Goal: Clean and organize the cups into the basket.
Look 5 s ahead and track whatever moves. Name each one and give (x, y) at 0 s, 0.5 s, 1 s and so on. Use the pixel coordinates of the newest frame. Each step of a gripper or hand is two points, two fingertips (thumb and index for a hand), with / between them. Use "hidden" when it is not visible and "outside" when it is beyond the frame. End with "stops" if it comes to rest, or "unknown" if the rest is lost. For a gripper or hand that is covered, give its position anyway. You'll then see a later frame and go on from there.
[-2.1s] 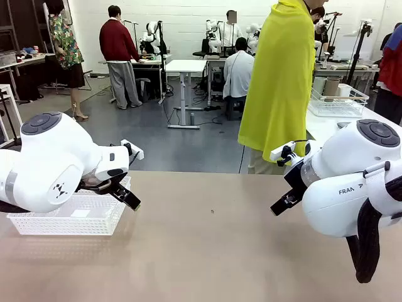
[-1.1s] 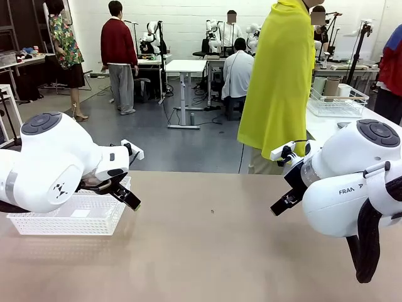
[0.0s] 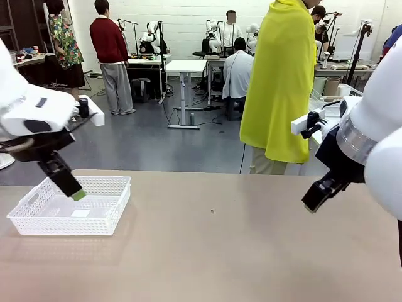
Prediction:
blue cloth: hidden hidden (361, 130) (361, 130) (358, 116) (353, 94) (346, 76) (339, 75) (337, 75) (335, 74) (334, 80)
hand on the left: outside outside (359, 125)/(361, 131) (360, 125)/(362, 130) (359, 104)/(363, 109) (357, 69)/(363, 74) (340, 54)/(346, 57) (335, 56)/(342, 61) (339, 55)/(345, 62) (344, 54)/(346, 60) outside
hand on the right: outside outside (323, 79)/(329, 77) outside outside (329, 64)/(335, 61) outside (326, 60)/(334, 55) (329, 59)/(339, 53) outside outside
robot's left gripper: (81, 197)/(64, 171) (82, 198)/(65, 174) (42, 147)/(47, 151) outside outside outside stops
robot's right gripper: (340, 187)/(311, 208) (339, 188)/(309, 207) (374, 176)/(365, 173) outside outside outside stops

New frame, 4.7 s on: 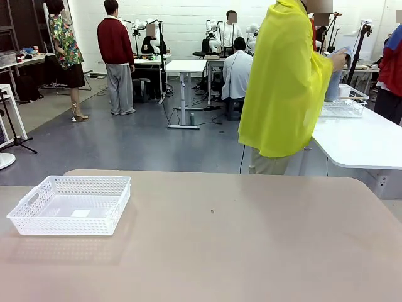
green cup: hidden hidden hidden hidden (338, 77) (361, 96) (358, 144) (317, 198) (300, 208) stops
blue cloth: (335, 74) (334, 84) (340, 86) (339, 96) (340, 102) (343, 94) (341, 95) (340, 102) (340, 101) (333, 96) (321, 92)
hand on the left: (344, 52)/(347, 57) outside outside outside (350, 74)/(360, 80) (363, 93)/(374, 100) (351, 135)/(359, 149) (307, 177)/(306, 204) (322, 170)/(316, 192) (340, 111)/(339, 120) (329, 77)/(334, 82)
hand on the right: outside outside outside outside outside outside (339, 74)/(348, 77) (345, 71)/(352, 79) (346, 69)/(352, 77) (335, 70)/(341, 70) (321, 71)/(327, 67)

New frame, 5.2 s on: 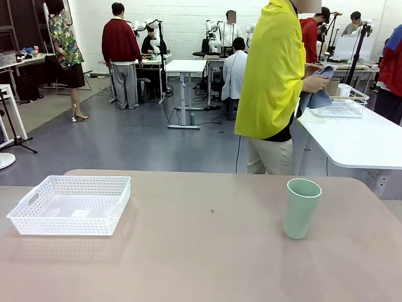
blue cloth: (317, 91) (317, 90) (322, 92) (330, 96) (327, 94) (330, 87) (329, 87) (332, 87) (335, 83) (337, 78) (337, 75)
hand on the left: (324, 76)/(329, 81) (323, 77)/(327, 82) (328, 76)/(333, 83) (336, 74)/(344, 84) (341, 69)/(347, 78) (329, 69)/(333, 77) (332, 66)/(335, 74) (335, 62)/(339, 72) (335, 59)/(339, 67) (334, 55)/(340, 61) (328, 61)/(333, 68)
hand on the right: (316, 71)/(322, 67) (317, 71)/(323, 67) (323, 71)/(330, 66) (330, 70)/(342, 63) (333, 69)/(345, 64) (332, 65)/(342, 62) outside outside outside outside outside
robot's left gripper: outside outside (22, 142)/outside (22, 141)/outside (28, 147)/(2, 144) (40, 175)/(11, 172) (44, 181)/(16, 180) (45, 181)/(17, 180) (45, 183)/(18, 182) (46, 183)/(18, 182) (49, 187)/(22, 186)
robot's right gripper: outside (385, 211)/(401, 235) (350, 215)/(357, 236) (347, 213)/(353, 233) (335, 215)/(341, 235) (323, 214)/(327, 231) (320, 213)/(322, 230) (319, 210)/(322, 227) (317, 199)/(321, 219) (307, 205)/(314, 224) (299, 207)/(305, 225)

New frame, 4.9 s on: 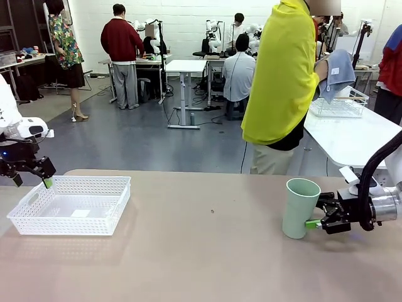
white plastic basket: (72, 205) (72, 205) (72, 205) (72, 205) (74, 206) (74, 207) (74, 207) (75, 203) (84, 201) (104, 203) (121, 202)
green cup: (300, 208) (298, 207) (296, 207) (295, 207) (295, 206) (295, 206) (296, 206) (307, 197) (325, 186) (341, 181) (353, 173)
robot's left gripper: (48, 187)/(21, 185) (50, 190)/(23, 188) (50, 192)/(24, 191) (51, 194)/(27, 192) (44, 195)/(34, 194) (41, 194)/(37, 194) (41, 194)/(37, 194) (35, 185)/(31, 185) (47, 178)/(42, 178) (63, 185)/(59, 185) (80, 182)/(76, 183)
robot's right gripper: (300, 206)/(307, 225) (292, 208)/(298, 226) (286, 208)/(293, 225) (283, 209)/(289, 225) (282, 209)/(288, 225) (279, 210)/(285, 225) (282, 209)/(287, 225) (290, 202)/(295, 218) (310, 189)/(316, 205) (323, 185)/(330, 201) (341, 176)/(347, 192)

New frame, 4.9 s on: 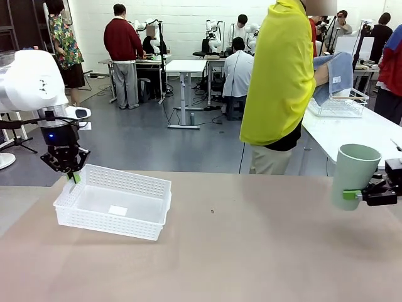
white plastic basket: (115, 202) (145, 202) (171, 205) (191, 211) (202, 213) (207, 213) (210, 213) stops
green cup: (354, 176) (352, 162) (350, 154) (348, 157) (339, 157) (327, 157) (306, 150) (264, 158) (238, 186) (233, 192) (224, 198)
robot's left gripper: (76, 182)/(71, 182) (100, 184)/(96, 185) (129, 186)/(125, 186) (146, 194)/(141, 194) (165, 193)/(160, 193) stops
robot's right gripper: (337, 180)/(343, 195) (345, 156)/(353, 172) (330, 161)/(338, 177) (330, 162)/(338, 177) (330, 167)/(336, 181) (329, 168)/(336, 182) (297, 159)/(303, 173) (262, 158)/(266, 173) (238, 196)/(243, 213) (238, 194)/(243, 211) (228, 203)/(234, 219)

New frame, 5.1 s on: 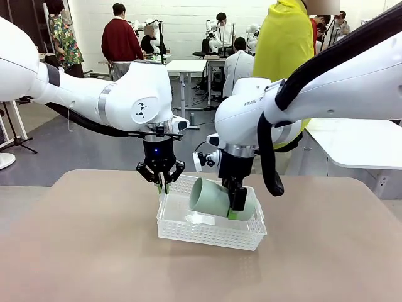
green cup: (222, 200) (219, 209) (229, 219) stops
brown cup: hidden hidden hidden hidden (329, 73) (325, 73) (328, 74) (335, 76) (340, 88) (329, 146) (321, 199)
blue cloth: hidden hidden hidden hidden (339, 92) (335, 97) (331, 100) (328, 103) (327, 106) (329, 105) (333, 105)
hand on the left: outside outside outside outside (347, 62)/(354, 67) (345, 64)/(352, 71) (335, 62)/(346, 69) (334, 66)/(349, 71) (336, 82)/(351, 87) (323, 131)/(328, 146) (314, 175)/(310, 201)
hand on the right: outside outside outside outside outside outside (319, 67)/(323, 69) (325, 65)/(328, 69) (333, 63)/(334, 70) (337, 66)/(342, 73) (340, 69)/(348, 76)
robot's right gripper: (225, 204)/(231, 220) (223, 212)/(227, 227) (228, 212)/(231, 228) (227, 204)/(232, 221) (286, 183)/(297, 204) (351, 197)/(369, 223) (385, 198)/outside outside stops

